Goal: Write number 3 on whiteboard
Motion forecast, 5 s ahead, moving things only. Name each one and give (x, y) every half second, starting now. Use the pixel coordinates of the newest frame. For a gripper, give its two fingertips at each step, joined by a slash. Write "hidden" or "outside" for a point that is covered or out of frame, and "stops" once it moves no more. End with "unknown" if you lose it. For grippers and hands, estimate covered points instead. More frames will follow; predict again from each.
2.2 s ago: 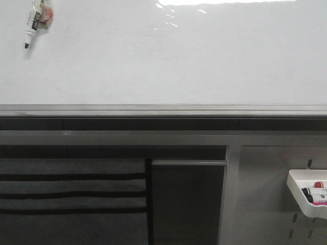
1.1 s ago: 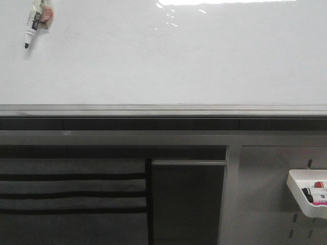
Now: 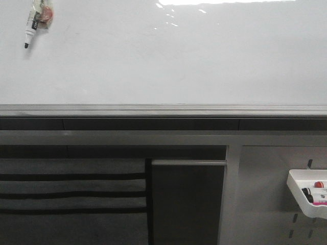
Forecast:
black marker with taped red magnet: (37, 13) (37, 13) (37, 13) (37, 13) (37, 13) (37, 13) (37, 13) (37, 13) (30, 17) (67, 21) (79, 16)
left gripper: outside outside outside outside outside (24, 21)/(19, 4) (39, 30)/(39, 8) (40, 32)/(45, 13) (24, 43)/(22, 30) (38, 49)/(34, 32) (43, 42)/(40, 25)

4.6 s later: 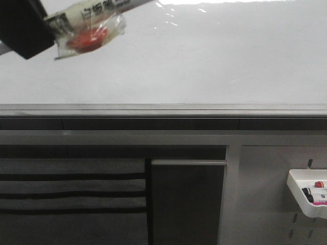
black marker with taped red magnet: (77, 22) (79, 14) (82, 7) (83, 3) hidden (278, 10) (249, 15) (212, 23) (221, 33) (227, 47) (198, 39)
left gripper: (42, 50)/(39, 32) (44, 41)/(41, 23) (46, 31)/(42, 14) (46, 26)/(43, 10) outside outside outside outside outside outside outside
right gripper: outside outside outside outside outside (300, 3)/(313, 8) (263, 7)/(276, 12) (216, 13)/(229, 19) (226, 23)/(240, 29) (231, 38)/(245, 43) (217, 28)/(227, 29)

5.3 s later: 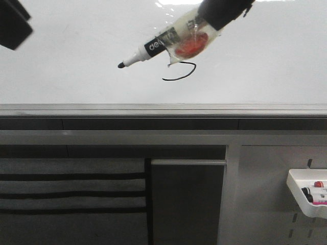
black marker with taped red magnet: (181, 34) (180, 33) (179, 32) (153, 28) (82, 25) (35, 29) (36, 34) stops
left gripper: (24, 40)/(27, 18) (71, 51)/(72, 30) (119, 61)/(118, 42) (126, 62)/(124, 45) (71, 54)/(72, 34) (38, 55)/(42, 30) (42, 59)/(44, 35) outside outside outside outside

